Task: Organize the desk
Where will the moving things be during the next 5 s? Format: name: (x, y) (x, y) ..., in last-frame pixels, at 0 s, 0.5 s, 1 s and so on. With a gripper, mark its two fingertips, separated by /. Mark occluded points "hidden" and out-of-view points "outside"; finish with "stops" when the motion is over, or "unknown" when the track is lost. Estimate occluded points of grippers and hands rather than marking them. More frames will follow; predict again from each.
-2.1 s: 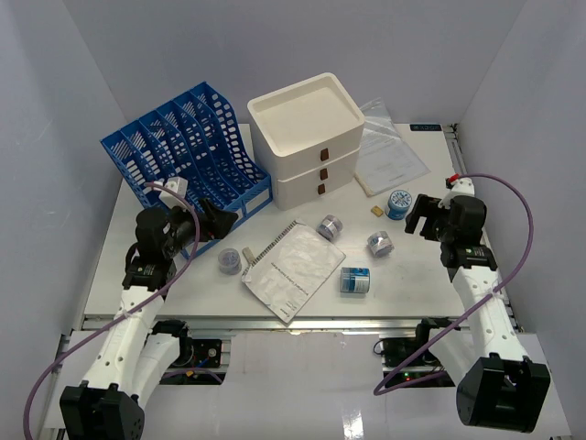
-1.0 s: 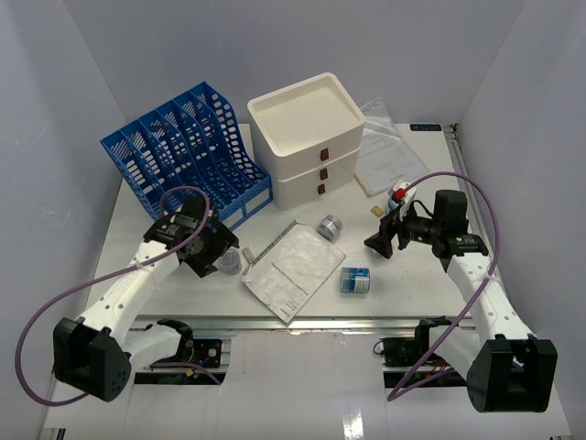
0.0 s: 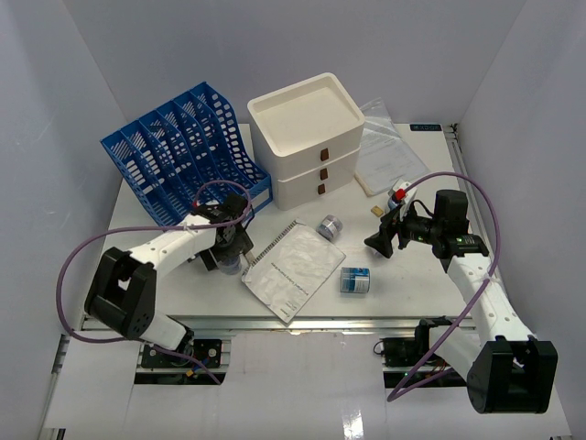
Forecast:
clear jar of pastel clips: (229, 261) (230, 262) (234, 261) (238, 260) (240, 259) (242, 256) (242, 255) (243, 254) (261, 221) (291, 177) (317, 163)
cream drawer with brown tab: (313, 142) (313, 142) (313, 142) (313, 142) (313, 142) (313, 142) (313, 142) (313, 142) (320, 153) (327, 164) (329, 167)
robot's left gripper: (216, 266)/(242, 253) (219, 266)/(238, 256) (222, 264)/(242, 255) (226, 263)/(245, 254) (229, 259)/(248, 251) (230, 257)/(249, 249) (231, 255)/(250, 247) (231, 254)/(250, 246) (247, 231)/(266, 222) (283, 171)/(301, 164) (310, 165)/(330, 160)
robot's right gripper: (364, 240)/(380, 219) (352, 243)/(365, 224) (320, 174)/(341, 161) (323, 159)/(334, 153) (325, 155)/(326, 154) (328, 161)/(328, 161) (315, 163)/(338, 151) (324, 159)/(326, 158) (335, 171)/(335, 170) (344, 190)/(344, 190) (345, 199)/(346, 199)

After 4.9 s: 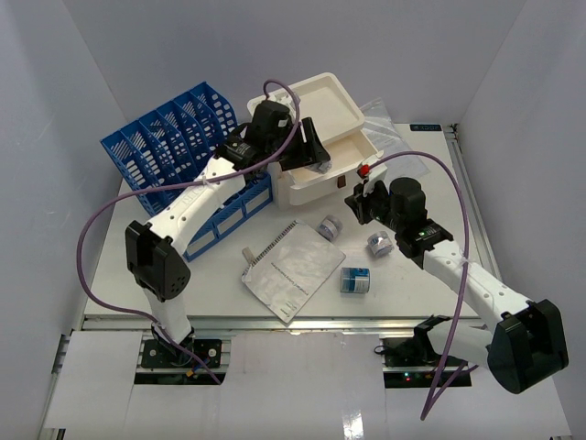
clear jar of pastel clips: (319, 163) (308, 165) (310, 167) (319, 169) (320, 170) (320, 170) (320, 170) (320, 170) (320, 170) (318, 170) (312, 173)
clear labelled jar of clips: (330, 227) (330, 227) (330, 227) (330, 227) (330, 227) (330, 228) (330, 229) (326, 220) (333, 169) (340, 140) (332, 152)
robot's left gripper: (309, 162)/(329, 157) (294, 160)/(316, 156) (288, 166)/(313, 162) (283, 164)/(313, 162) (213, 212)/(239, 220) (218, 243)/(240, 244) (223, 251)/(242, 251) (229, 255)/(247, 254) stops
robot's right gripper: (345, 199)/(345, 199) (345, 200)/(347, 199) (334, 210)/(357, 192) (329, 234)/(340, 207) (328, 232)/(343, 210) (326, 236)/(342, 214) (326, 234)/(336, 220) (328, 234)/(333, 215) (327, 190)/(335, 168) (340, 145)/(357, 133) (336, 156)/(352, 144)

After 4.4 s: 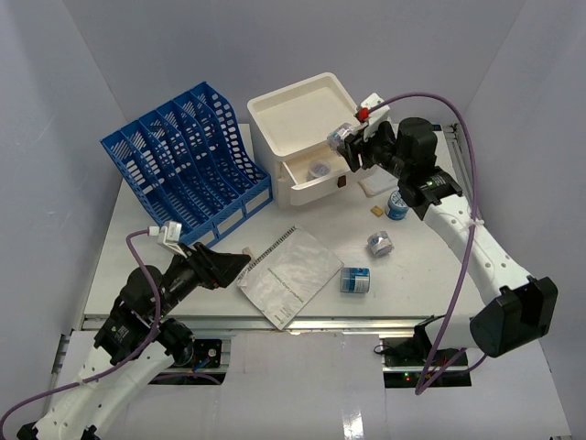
clear jar of pastel clips: (320, 170) (313, 173) (307, 176) stops
clear labelled jar of clips: (342, 137) (334, 150) (326, 162) (326, 168) stops
clear labelled jar of clips: (380, 244) (380, 244) (380, 244) (380, 244) (380, 244) (380, 244) (380, 243) (379, 227) (362, 149) (357, 153) (356, 155)
robot's left gripper: (233, 254)/(249, 255) (233, 254)/(249, 255) (233, 254)/(250, 255) (234, 254)/(251, 255) (234, 253)/(251, 255) (241, 255)/(259, 257) (241, 257)/(257, 259) (241, 258)/(258, 260) (243, 257)/(260, 259) (244, 253)/(262, 255) (264, 183)/(289, 192)
robot's right gripper: (339, 147)/(356, 133) (339, 152)/(356, 140) (315, 171)/(328, 156) (314, 164)/(336, 141) (369, 217)/(393, 199) (371, 245)/(393, 231) (371, 250)/(389, 240) (372, 235)/(387, 224) (354, 152)/(371, 139) (345, 153)/(370, 138) (343, 199)/(352, 168)

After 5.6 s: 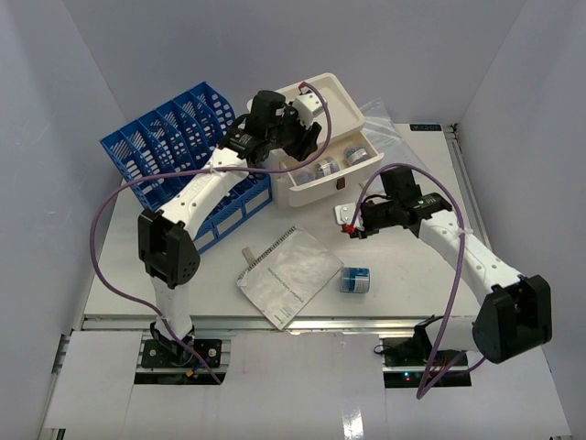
clear jar of pastel clips: (304, 177) (303, 176) (296, 167) (295, 162) (295, 162) (296, 162) (289, 153) hidden hidden hidden hidden
clear labelled jar of clips: (326, 168) (325, 167) (317, 158) (315, 151) (316, 151) (318, 151) (308, 142) hidden hidden hidden hidden
clear labelled jar of clips: (356, 155) (355, 154) (347, 145) (342, 137) (342, 137) (342, 137) hidden hidden hidden hidden hidden
cream three-drawer cabinet: (306, 140) (306, 139) (299, 135) (290, 131) stops
cream drawer with brown tab: (329, 168) (328, 167) (320, 158) (318, 153) (318, 153) (319, 153) (306, 140) (299, 132) stops
robot's left gripper: (305, 135)/(317, 148) (305, 140)/(313, 150) (301, 136)/(308, 144) (297, 134)/(303, 140) (301, 129)/(309, 137) (308, 127)/(311, 131) (308, 126)/(311, 130) (308, 126)/(311, 130) (307, 125)/(311, 129) (298, 101)/(324, 117) (237, 189)/(264, 201)
robot's right gripper: (341, 231)/(339, 220) (326, 202)/(327, 197) (319, 191)/(321, 187) (315, 188)/(316, 182) (327, 168)/(328, 167) (340, 172)/(340, 172) (330, 159)/(330, 159) (317, 140)/(317, 140) (313, 146)/(315, 145) (310, 167)/(322, 151) (308, 162)/(317, 152)

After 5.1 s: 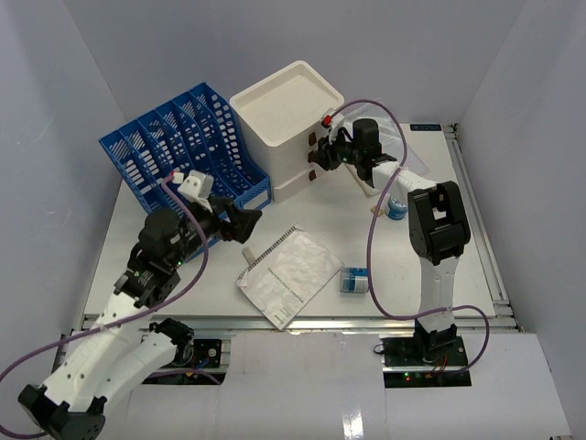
cream drawer with brown tab: (298, 150) (298, 150) (297, 150) (297, 149) (305, 159) (318, 175) stops
robot's left gripper: (234, 200)/(261, 211) (236, 245)/(258, 247) (237, 256)/(256, 257) (235, 258)/(255, 258) (235, 258)/(254, 258) (244, 259)/(263, 260) (273, 264)/(294, 267) (329, 276)/(359, 278) (332, 284)/(362, 286) (327, 282)/(352, 284) (299, 197)/(325, 189)
robot's right gripper: (309, 159)/(315, 153) (319, 171)/(319, 171) (309, 170)/(324, 155) (311, 158)/(313, 156) (315, 164)/(315, 164) (333, 189)/(334, 188) (344, 192)/(364, 174) (383, 205)/(407, 192) (388, 205)/(411, 193) stops

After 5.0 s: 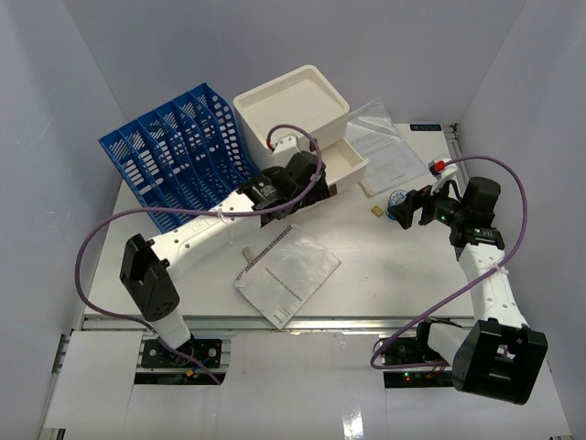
blue tub with patterned lid: (397, 204) (397, 204) (397, 204) (397, 204) (397, 204) (398, 205) (398, 208) (390, 224) (370, 249) (358, 253) (355, 252)
robot's left gripper: (299, 197)/(324, 189) (294, 173)/(319, 164) (290, 179)/(319, 170) (280, 185)/(311, 182) (240, 231)/(264, 238) (246, 254)/(267, 259) (268, 255)/(287, 257) (298, 249)/(316, 245) (337, 248)/(353, 244) (347, 251)/(363, 247) (343, 244)/(362, 242)
robot's right gripper: (389, 207)/(411, 195) (389, 208)/(411, 195) (389, 210)/(410, 197) (394, 207)/(420, 199) (388, 210)/(415, 203) (387, 202)/(414, 194) (389, 203)/(409, 198) (385, 220)/(402, 204) (361, 261)/(364, 238) (350, 260)/(352, 235) (352, 255)/(360, 225)

